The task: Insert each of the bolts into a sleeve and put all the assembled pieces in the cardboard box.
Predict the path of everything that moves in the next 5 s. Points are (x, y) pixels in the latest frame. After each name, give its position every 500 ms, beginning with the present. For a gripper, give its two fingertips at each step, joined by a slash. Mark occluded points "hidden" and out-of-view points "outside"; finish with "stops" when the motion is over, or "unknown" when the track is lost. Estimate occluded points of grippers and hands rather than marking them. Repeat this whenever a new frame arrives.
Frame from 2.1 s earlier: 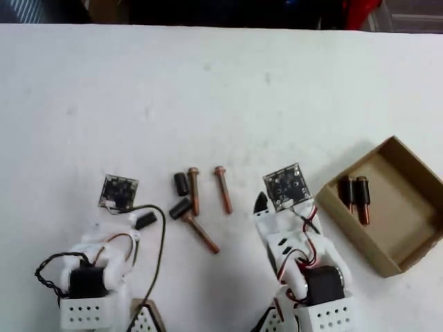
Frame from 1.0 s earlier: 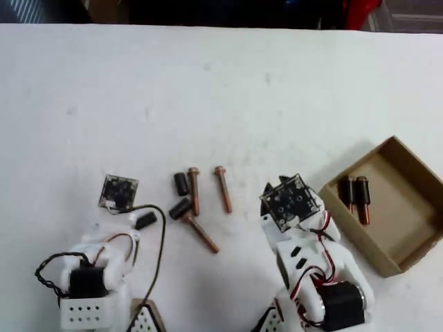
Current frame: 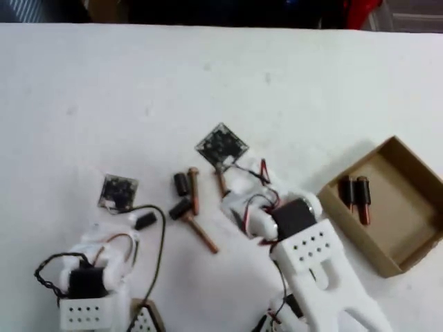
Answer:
copper bolt: (195, 191) (195, 191) (195, 191) (195, 191) (195, 191) (195, 191) (195, 191) hidden hidden hidden (204, 191)
left gripper: (122, 210)/(128, 211) (122, 210)/(128, 211) (122, 210)/(128, 211) (122, 210)/(128, 211) (122, 210)/(128, 211) (109, 211)/(116, 212) (94, 213)/(100, 213) (87, 214)/(94, 213) stops
right gripper: (228, 190)/(239, 181) (221, 193)/(233, 184) (217, 185)/(233, 174) (194, 176)/(212, 164) (181, 178)/(198, 166) (177, 182)/(195, 171) (175, 185)/(194, 175) (174, 190)/(194, 179) (172, 189)/(190, 181) (170, 164)/(185, 157) (178, 137)/(195, 128)

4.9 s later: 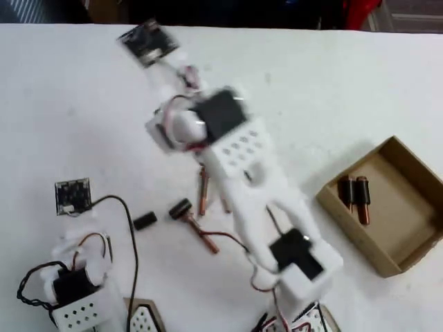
black sleeve: hidden hidden (261, 156) (266, 166) (272, 176) (273, 178) stops
left gripper: (87, 214)/(94, 213) (85, 211)/(92, 211) (85, 208)/(92, 209) (89, 205)/(97, 207) (94, 201)/(103, 205) (123, 188)/(137, 195) (160, 179)/(178, 186) (179, 172)/(199, 178) (190, 178)/(210, 185) (199, 187)/(217, 196) (197, 182)/(212, 188)
right gripper: (168, 133)/(184, 124) (219, 150)/(237, 142) (252, 164)/(271, 156) (257, 172)/(275, 166) (263, 181)/(279, 176) (265, 181)/(281, 177) stops

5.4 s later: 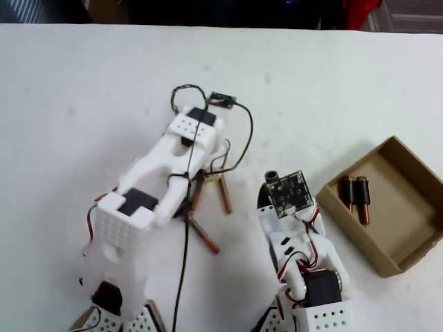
black sleeve: (272, 181) (266, 181) (248, 178) (224, 180) (201, 183) (199, 185) (199, 185) (199, 186) stops
copper bolt: (199, 187) (195, 179) (178, 167) (160, 156) (152, 131) (155, 133) (178, 140) (179, 146) (184, 154) (186, 155) (189, 157)
left gripper: (197, 178)/(208, 181) (193, 167)/(204, 170) (176, 150)/(189, 153) (156, 142)/(170, 144) (145, 129)/(160, 130) (148, 131)/(164, 130) (169, 137)/(187, 137) (170, 142)/(188, 144) (175, 149)/(192, 152) (177, 150)/(195, 154) (181, 152)/(198, 156)
right gripper: (264, 184)/(280, 180) (259, 184)/(274, 179) (240, 181)/(256, 176) (215, 182)/(231, 175) (192, 185)/(209, 178) (190, 188)/(207, 181) (190, 189)/(207, 181) (190, 190)/(206, 181) (192, 191)/(208, 182) stops

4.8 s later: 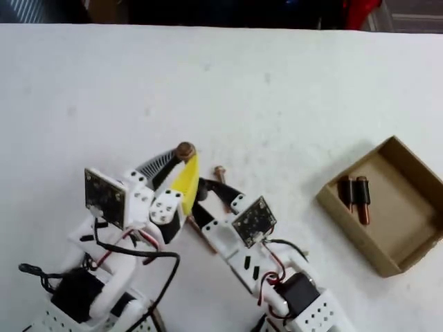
black sleeve: (201, 189) hidden hidden (201, 190) (201, 190) (201, 190) (200, 192) (200, 192) (211, 189) (222, 187) (233, 184)
copper bolt: (187, 156) (193, 159) (200, 162) (195, 158) (189, 155) (188, 159) (188, 168) (193, 175) (206, 177) (220, 180) (233, 182)
left gripper: (179, 151)/(196, 155) (185, 154)/(202, 158) (191, 157)/(208, 162) (187, 153)/(204, 155) (181, 150)/(199, 153) (179, 154)/(197, 157) (179, 164)/(195, 167) (185, 171)/(201, 174) (165, 169)/(177, 171) (146, 166)/(154, 168) (126, 164)/(131, 165)
right gripper: (192, 192)/(208, 183) (192, 193)/(208, 184) (193, 193)/(209, 185) (193, 193)/(209, 185) (192, 193)/(208, 184) (192, 193)/(208, 184) (191, 195)/(207, 186) (192, 195)/(208, 187) (203, 192)/(219, 184) (213, 188)/(230, 182) (224, 185)/(240, 179)

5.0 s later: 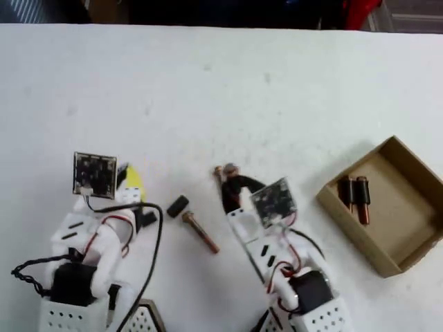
black sleeve: (233, 184) (289, 167) (361, 129) (363, 133) hidden hidden hidden hidden (376, 190) stops
copper bolt: (233, 182) (289, 167) (361, 135) (363, 140) hidden hidden hidden hidden (377, 199) stops
left gripper: (126, 164)/(131, 165) (129, 189)/(136, 189) (123, 197)/(130, 197) (112, 187)/(118, 187) (110, 184)/(115, 184) (110, 186)/(116, 186) (111, 188)/(117, 188) (110, 190)/(115, 190) (98, 192)/(104, 191) (85, 194)/(91, 193) (77, 197)/(82, 195)
right gripper: (224, 185)/(240, 179) (278, 166)/(297, 162) (354, 133)/(370, 134) (356, 143)/(371, 143) (356, 162)/(371, 161) (361, 172)/(377, 172) (366, 182)/(382, 182) (359, 187)/(376, 186) (307, 169)/(325, 164) (232, 179)/(247, 168) (197, 208)/(208, 193)

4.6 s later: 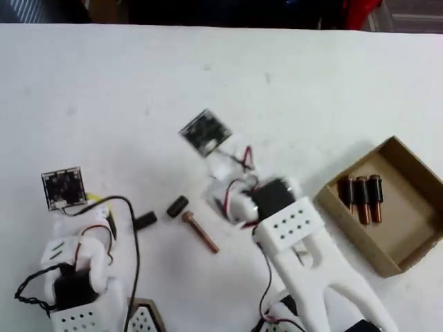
left gripper: (82, 194)/(88, 194) (75, 197)/(81, 196) (75, 197)/(81, 196) (74, 199)/(80, 198) (72, 203)/(78, 201) (72, 203)/(78, 201) (72, 203)/(78, 201) (72, 203)/(78, 202) (71, 203)/(78, 202) (67, 206)/(73, 204) (61, 209)/(67, 207)
right gripper: (213, 185)/(228, 173) (193, 214)/(204, 199) (194, 224)/(202, 208) (190, 228)/(197, 210) (182, 227)/(189, 208) (177, 221)/(183, 202) (173, 216)/(179, 198) (176, 216)/(177, 197) (179, 216)/(174, 196) (179, 216)/(172, 196) (179, 216)/(171, 198)

